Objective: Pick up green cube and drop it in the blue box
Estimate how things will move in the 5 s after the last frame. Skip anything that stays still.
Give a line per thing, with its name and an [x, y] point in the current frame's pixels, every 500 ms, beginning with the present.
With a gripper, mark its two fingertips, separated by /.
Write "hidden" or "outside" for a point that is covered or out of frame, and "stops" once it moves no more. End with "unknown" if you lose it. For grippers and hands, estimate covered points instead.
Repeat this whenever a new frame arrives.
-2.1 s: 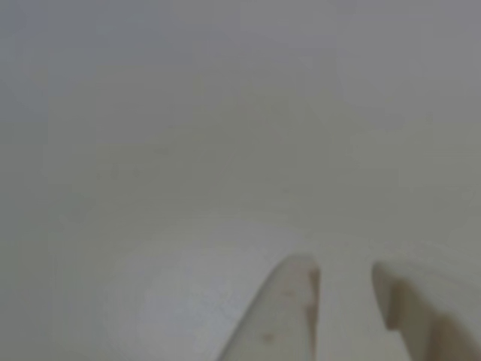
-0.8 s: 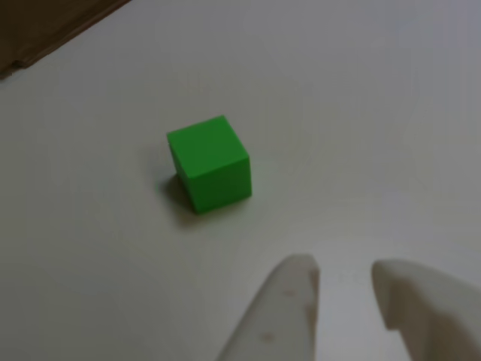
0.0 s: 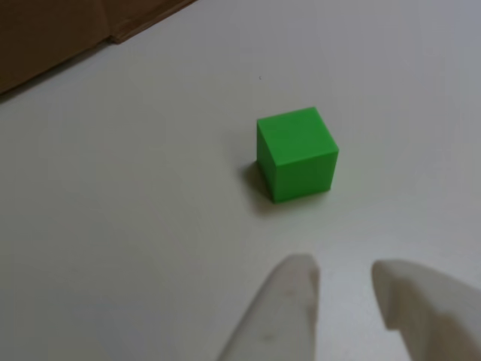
green cube: [296, 155] [291, 197] [286, 239] [281, 281] [265, 293] [227, 201] [224, 180] [241, 182] [243, 183] [285, 173] [326, 163]
white gripper: [307, 259]/[378, 265] [307, 259]/[378, 265] [307, 259]/[378, 265] [307, 259]/[378, 265] [307, 259]/[378, 265] [307, 259]/[378, 265] [307, 259]/[378, 265] [307, 259]/[395, 264] [307, 259]/[479, 259] stops

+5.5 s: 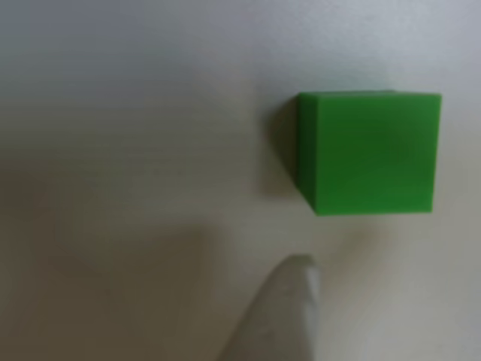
green cube: [367, 153] [376, 194] [389, 256] [391, 263] [397, 282] [402, 301] [402, 312] [399, 316] [396, 320] stops
white gripper: [307, 259]/[479, 259] [307, 259]/[479, 259] [307, 259]/[479, 259] [307, 259]/[479, 259] [307, 259]/[479, 259] [307, 259]/[479, 259] [307, 259]/[479, 259] [307, 259]/[475, 259] [307, 259]/[471, 259] stops

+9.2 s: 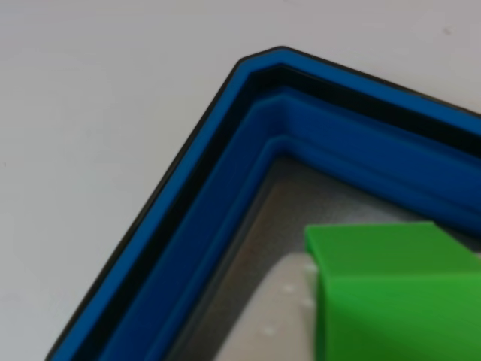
green cube: [395, 322] [395, 322] [395, 322] [351, 327] [308, 332] [290, 321] [287, 307] [274, 224] [272, 177] [276, 149] [270, 67]
white gripper: [307, 259]/[467, 259] [307, 259]/[467, 259] [307, 259]/[467, 259] [307, 259]/[472, 259] [307, 259]/[476, 258] [307, 259]/[479, 259] stops

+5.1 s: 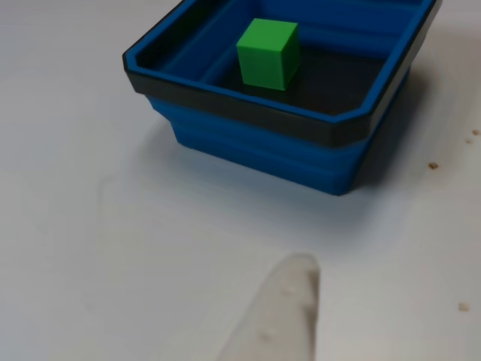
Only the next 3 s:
green cube: [268, 54] [324, 118] hidden hidden hidden hidden hidden
white gripper: [307, 259]/[479, 259] [307, 259]/[479, 259] [307, 259]/[479, 259] [307, 259]/[479, 259] [307, 259]/[479, 259] [307, 259]/[405, 263] [307, 259]/[381, 265]

